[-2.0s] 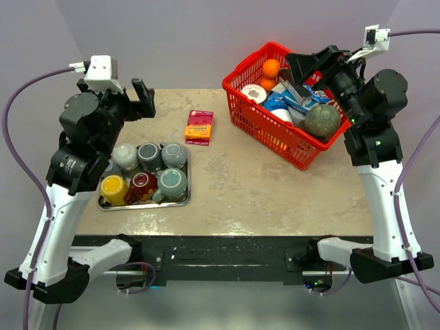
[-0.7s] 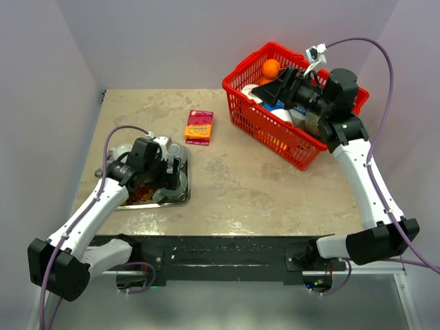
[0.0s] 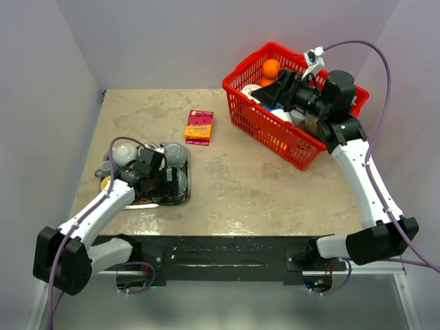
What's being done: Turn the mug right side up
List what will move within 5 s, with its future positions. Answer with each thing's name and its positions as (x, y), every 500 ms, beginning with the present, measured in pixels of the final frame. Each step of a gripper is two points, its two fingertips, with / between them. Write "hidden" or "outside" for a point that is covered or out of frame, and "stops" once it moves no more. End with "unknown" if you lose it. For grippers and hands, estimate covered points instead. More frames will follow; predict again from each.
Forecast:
teal green mug: (171, 184) (171, 184) (171, 184) (171, 184) (170, 183) (169, 183) (176, 181) (193, 163) (210, 135) (234, 97) (240, 83)
robot's left gripper: (155, 194)/(178, 193) (155, 190)/(178, 187) (162, 197)/(179, 193) (167, 203)/(177, 201) (163, 202)/(174, 200) (167, 200)/(172, 199) (170, 196)/(175, 196) (185, 178)/(190, 177) (204, 148)/(209, 147) (228, 113)/(231, 111) (233, 103)/(234, 101)
robot's right gripper: (253, 93)/(267, 93) (253, 97)/(269, 98) (255, 101)/(270, 102) (254, 106)/(270, 108) (254, 109)/(270, 111) (254, 111)/(270, 113) (255, 116)/(270, 119) (255, 122)/(268, 123) (229, 141)/(238, 141) (229, 135)/(235, 137) (235, 115)/(237, 116)

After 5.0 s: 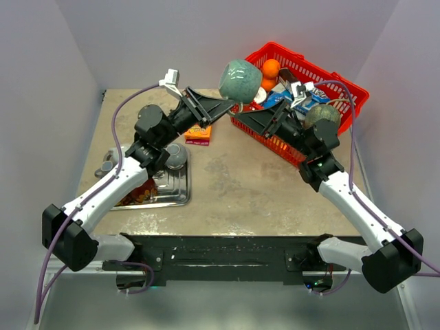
teal green mug: (240, 82) (238, 80) (236, 78) (233, 81) (234, 89) (233, 111) (229, 133) (225, 153) (217, 151) (213, 147) (212, 144)
robot's left gripper: (233, 103)/(234, 101) (231, 101)/(231, 100) (230, 102)/(230, 101) (227, 104)/(228, 103) (220, 113)/(227, 111) (185, 138)/(207, 133) (172, 142)/(196, 139) (162, 146)/(188, 141) (152, 149)/(179, 143) (141, 150)/(168, 144) (137, 150)/(165, 143)
robot's right gripper: (235, 114)/(237, 116) (235, 107)/(235, 108) (233, 103)/(233, 103) (232, 105)/(231, 106) (234, 112)/(234, 113) (242, 139)/(244, 140) (232, 167)/(235, 168) (226, 162)/(230, 162) (218, 161)/(222, 161) (215, 157)/(218, 156) (203, 154)/(218, 152)

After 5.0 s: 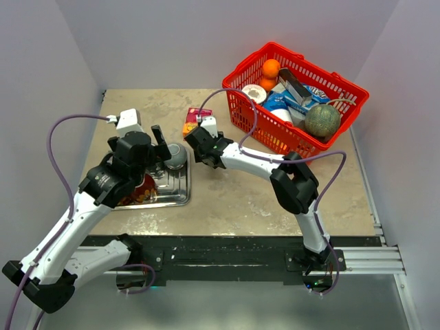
dark red flowered mug: (140, 188) (140, 188) (140, 188) (140, 188) (144, 188) (152, 188) (159, 187) (163, 186) (167, 186) (159, 186) (157, 187)
robot's left gripper: (137, 150)/(165, 143) (149, 160)/(175, 155) (137, 188)/(160, 177) (125, 184)/(147, 172) (124, 187)/(146, 176) (134, 188)/(154, 177) (145, 189)/(164, 178) (158, 194)/(176, 185) (159, 200)/(172, 194) (160, 197)/(164, 195) (158, 198)/(162, 196)
robot's right gripper: (203, 154)/(218, 152) (207, 145)/(232, 143) (220, 159)/(244, 157) (224, 162)/(248, 160) (226, 160)/(250, 159) (227, 160)/(251, 159) (226, 162)/(250, 161) (225, 163)/(249, 162) (226, 166)/(249, 165) stops

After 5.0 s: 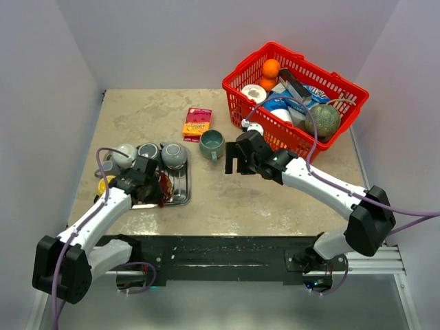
dark red flowered mug: (157, 187) (168, 145) (184, 109) (193, 93) (193, 97) (192, 101) (193, 104) (202, 112) (245, 131) (246, 150) (245, 148)
robot's left gripper: (158, 198)/(162, 196) (168, 164)/(172, 163) (187, 122)/(189, 121) (194, 116)/(195, 116) (195, 121)/(195, 121) (194, 124)/(195, 125) (194, 127)/(195, 128) (188, 127)/(198, 129) (173, 134)/(192, 131) (168, 139)/(189, 135) (159, 144)/(182, 139)
robot's right gripper: (227, 167)/(250, 166) (216, 161)/(238, 160) (199, 152)/(211, 146) (197, 136)/(202, 130) (192, 127)/(192, 126) (193, 133)/(194, 131) (195, 135)/(195, 135) (206, 140)/(208, 139) (246, 155)/(249, 155) (251, 172)/(254, 172) (248, 168)/(251, 167)

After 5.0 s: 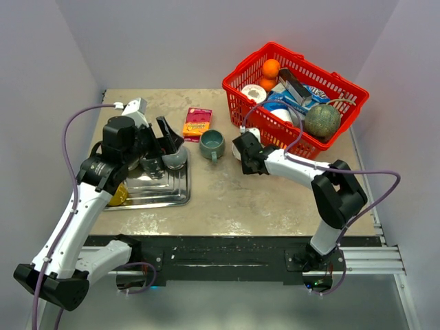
yellow mug: (114, 190) (114, 190) (114, 190) (114, 190) (114, 190) (114, 190) (119, 189) (126, 186) (132, 184) stops
robot's left gripper: (160, 144)/(182, 139) (151, 152)/(175, 146) (152, 161)/(176, 155) (135, 169)/(160, 161) (89, 186)/(109, 168) (87, 200)/(102, 179) (98, 194)/(113, 175) (111, 194)/(125, 175) (125, 190)/(143, 176) (130, 192)/(143, 181) (136, 191)/(144, 185)
robot's right gripper: (249, 169)/(252, 168) (243, 159)/(248, 159) (232, 150)/(254, 149) (233, 138)/(256, 139) (235, 151)/(258, 151) (236, 154)/(259, 154) (236, 154)/(259, 154) (236, 154)/(258, 154) (233, 158)/(255, 159) (234, 162)/(255, 163) (234, 162)/(255, 163)

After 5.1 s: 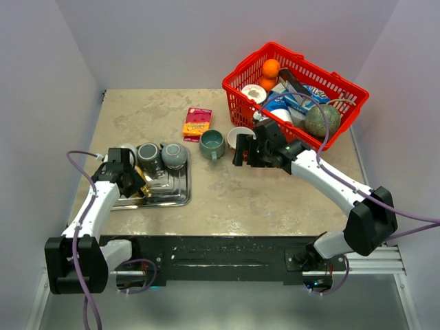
yellow mug: (134, 183) (131, 182) (145, 157) (158, 132) (170, 110) (172, 107) (173, 110) (173, 115) (219, 122) (266, 156) (270, 164)
robot's left gripper: (135, 191)/(142, 186) (137, 189)/(139, 188) (144, 189)/(146, 187) (162, 152)/(163, 151) (173, 128)/(174, 128) (175, 127)/(176, 128) (177, 132)/(177, 133) (174, 132)/(179, 136) (170, 143)/(183, 143) (158, 147)/(176, 143) (148, 148)/(168, 142)
robot's right gripper: (234, 162)/(256, 162) (235, 161)/(256, 162) (234, 161)/(255, 162) (212, 153)/(226, 151) (193, 141)/(199, 142) (183, 135)/(186, 134) (179, 133)/(181, 132) (179, 135)/(180, 134) (217, 136)/(219, 136) (275, 171)/(277, 171) (271, 174)/(274, 174)

